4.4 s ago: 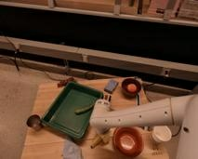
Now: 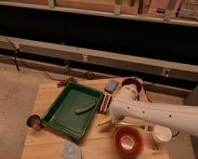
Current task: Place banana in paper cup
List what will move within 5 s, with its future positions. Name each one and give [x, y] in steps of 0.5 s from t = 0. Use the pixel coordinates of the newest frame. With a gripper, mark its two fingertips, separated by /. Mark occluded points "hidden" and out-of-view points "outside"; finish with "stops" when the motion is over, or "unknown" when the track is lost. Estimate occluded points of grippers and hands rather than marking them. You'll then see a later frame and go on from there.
yellow banana: [108, 120] [108, 118] [111, 116] [123, 120] [136, 123] [146, 126] [157, 129] [163, 130] [167, 130] [170, 130] [170, 129]
robot's right gripper: [112, 119]/[111, 116] [112, 117]/[112, 115] [117, 114]/[116, 113] [129, 119]/[129, 117] [144, 122]/[144, 120] [154, 126]/[155, 124] [166, 131]/[166, 129] [173, 134]/[173, 132] [176, 134]/[177, 133] [181, 135]/[181, 134] [182, 135]/[182, 133]

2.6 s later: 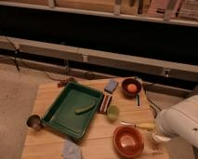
yellow banana: [148, 126] [159, 130] [164, 130] [167, 130] [170, 131] [169, 129] [168, 127] [166, 127] [165, 127] [163, 126] [162, 126]
robot's right gripper: [156, 127]/[156, 125] [169, 132]/[169, 131] [173, 134]/[174, 132] [177, 135]/[178, 133] [182, 135]/[182, 133] [181, 134]/[181, 133] [178, 131]/[178, 130] [175, 130]/[175, 128] [172, 130]/[172, 128] [170, 133]/[168, 125] [171, 139]/[166, 118]

